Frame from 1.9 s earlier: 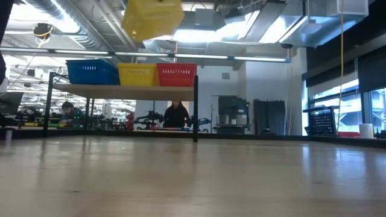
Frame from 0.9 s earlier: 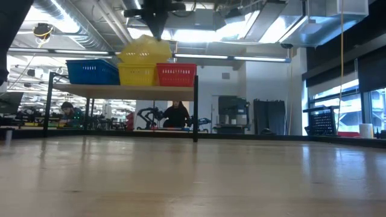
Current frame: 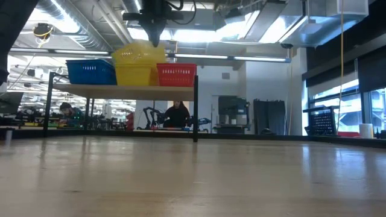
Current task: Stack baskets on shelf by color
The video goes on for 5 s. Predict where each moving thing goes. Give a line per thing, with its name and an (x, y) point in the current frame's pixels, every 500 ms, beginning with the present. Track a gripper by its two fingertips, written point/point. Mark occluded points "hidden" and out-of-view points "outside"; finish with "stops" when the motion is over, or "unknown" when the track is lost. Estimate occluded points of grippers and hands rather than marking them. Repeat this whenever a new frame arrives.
yellow plastic basket: (139, 58) (138, 62) (138, 62) (138, 63) (125, 64) (122, 64) stops
yellow plastic basket: (136, 75) (136, 75) (136, 75) (136, 75) (124, 74) stops
blue plastic basket: (93, 72) (93, 72) (93, 72) (93, 72) (81, 72) stops
left gripper: (154, 47)/(157, 47) (153, 46)/(159, 46) (158, 45)/(161, 44) (154, 52)/(157, 51) (154, 53)/(156, 52) (150, 49)/(154, 49) (146, 45)/(152, 45) (147, 40)/(153, 39) (143, 34)/(148, 33) (134, 40)/(140, 39) (134, 46)/(141, 46)

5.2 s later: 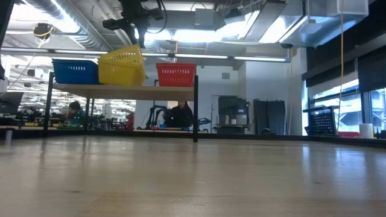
yellow plastic basket: (122, 64) (123, 63) (124, 63) (124, 63) (125, 61) (130, 50) (127, 46) (125, 47) (120, 52) (125, 71) (125, 72)
left gripper: (135, 48)/(142, 48) (136, 50)/(142, 50) (138, 52)/(141, 52) (139, 54)/(141, 54) (139, 52)/(141, 52) (136, 37)/(138, 37) (133, 31)/(136, 31) (132, 33)/(134, 32) (129, 40)/(131, 40) (127, 41)/(133, 41) (138, 20)/(143, 21)

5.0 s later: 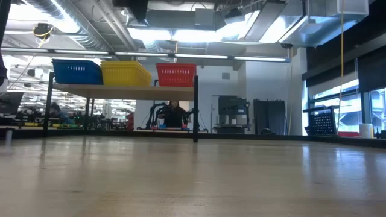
red plastic basket: hidden hidden hidden hidden hidden hidden hidden (9, 19) (142, 1) (169, 22) (179, 50)
left gripper: (138, 20)/(143, 21) outside outside outside outside outside outside outside (104, 0)/(109, 0) (143, 19)/(147, 18) (159, 46)/(162, 45)

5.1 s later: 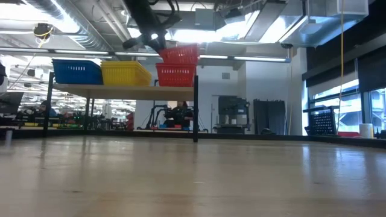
red plastic basket: (180, 57) (176, 61) (177, 63) (176, 69) stops
blue plastic basket: hidden hidden hidden hidden hidden hidden hidden hidden hidden (329, 54) (222, 46)
left gripper: (160, 52)/(163, 51) (155, 56)/(158, 55) (157, 56)/(164, 49) (152, 30)/(163, 30) outside outside outside outside outside outside outside
right gripper: outside outside outside outside outside outside outside outside outside (288, 33)/(293, 33) (216, 39)/(220, 40)

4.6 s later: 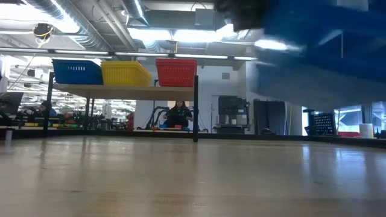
blue plastic basket: (329, 54) (183, 43) (124, 67) (108, 107) (100, 129) (100, 129) (100, 129) (100, 129) (100, 128) (95, 117) (93, 66)
left gripper: outside outside outside outside outside outside (64, 57)/(70, 57) (79, 96)/(86, 95) (84, 111)/(91, 110) (84, 103)/(89, 102) (81, 57)/(85, 57)
right gripper: (288, 33)/(293, 33) (189, 41)/(193, 42) (147, 62)/(153, 64) (133, 90)/(141, 93) (133, 78)/(141, 82) (141, 48)/(147, 52) outside outside outside outside outside

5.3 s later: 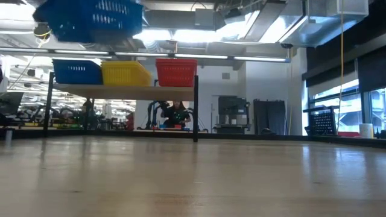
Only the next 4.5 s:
blue plastic basket: (94, 18) (87, 22) (80, 27) (81, 39) (86, 47) (86, 51) (81, 63) (78, 69) stops
left gripper: (78, 13)/(82, 13) (73, 16)/(77, 16) (69, 19)/(72, 19) (69, 33)/(72, 33) (75, 43)/(78, 43) (77, 48)/(80, 48) (78, 48)/(83, 49) (84, 45)/(88, 46) outside outside

